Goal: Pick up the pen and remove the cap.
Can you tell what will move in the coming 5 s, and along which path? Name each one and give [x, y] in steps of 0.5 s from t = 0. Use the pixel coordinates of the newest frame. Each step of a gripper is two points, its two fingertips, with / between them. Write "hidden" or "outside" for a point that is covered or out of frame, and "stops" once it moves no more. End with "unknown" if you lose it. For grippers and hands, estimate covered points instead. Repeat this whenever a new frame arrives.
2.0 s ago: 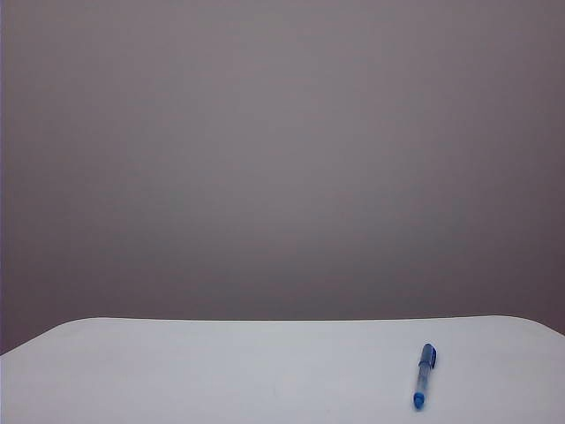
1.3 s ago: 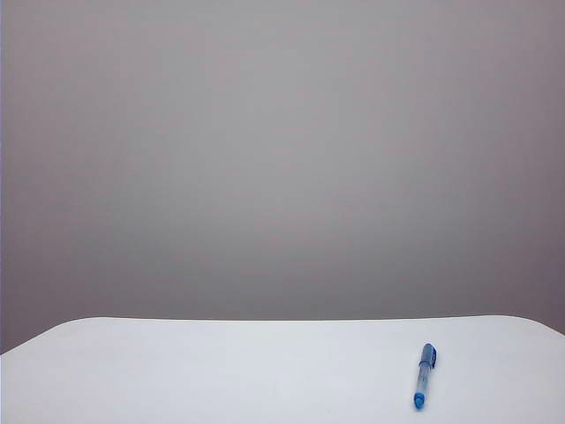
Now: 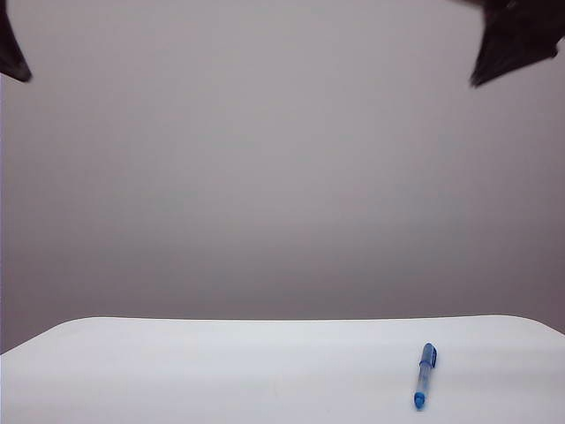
blue pen: [424, 376] [424, 376] [424, 376] [424, 376] [425, 376] [437, 377] [444, 378] [447, 379] [441, 379] [418, 315] [378, 113]
clear and blue pen cap: [428, 356] [428, 356] [428, 356] [428, 356] [428, 356] [431, 355] [437, 356] [439, 356] [426, 356] [400, 295] hidden
robot's left gripper: [30, 79]/[31, 79] [124, 125]/[125, 125] [144, 154]/[145, 154] [151, 148]/[152, 147] [151, 147]/[152, 147] [151, 148]/[152, 148] [154, 147]/[154, 147] [154, 147]/[159, 145] [156, 146]/[162, 144] [161, 139]/[167, 137] [218, 54]/[228, 31]
robot's right gripper: [468, 84]/[472, 86] [390, 217]/[458, 230] [397, 261]/[472, 277] [406, 337]/[487, 349] [398, 356]/[482, 366] [422, 372]/[464, 376] [443, 372]/[443, 373] [431, 386]/[481, 385] [443, 393]/[451, 393] [434, 352]/[439, 352] [348, 101]/[352, 104]

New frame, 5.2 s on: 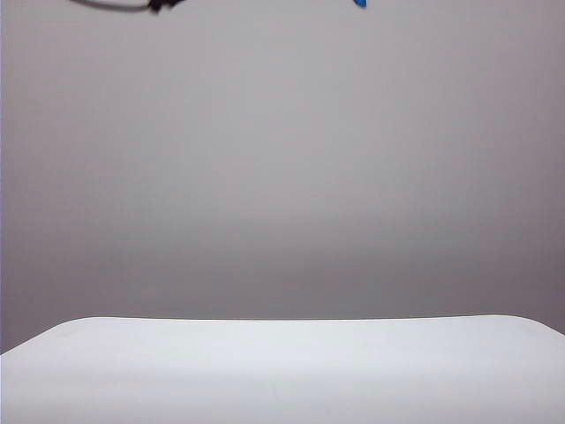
blue pen: [358, 2] hidden hidden hidden [319, 3] [304, 3] [292, 2] [292, 1] hidden hidden hidden

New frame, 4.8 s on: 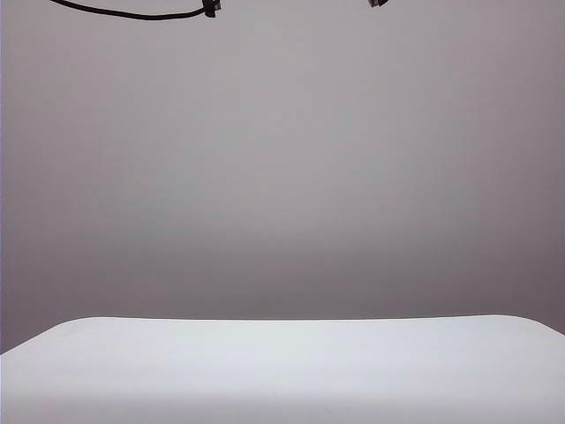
blue pen: hidden [273, 6] [312, 66] [390, 207] [446, 318] [477, 364] [461, 392] [451, 408] [460, 404] stops
clear and blue pen cap: hidden hidden [170, 53] [159, 144] [122, 297] [112, 347] [134, 364] [152, 377] [161, 386] stops
robot's left gripper: outside outside [201, 14]/[202, 8] [177, 156]/[182, 154] [137, 316]/[142, 316] [128, 366]/[134, 367] [149, 349]/[155, 350] [138, 345]/[182, 347] [131, 283]/[173, 283] [19, 25]/[46, 20] outside
robot's right gripper: outside outside [289, 51]/[293, 56] [383, 228]/[388, 229] [447, 342]/[453, 341] [480, 391]/[487, 391] outside outside/[504, 422] [439, 340]/[476, 338] outside outside

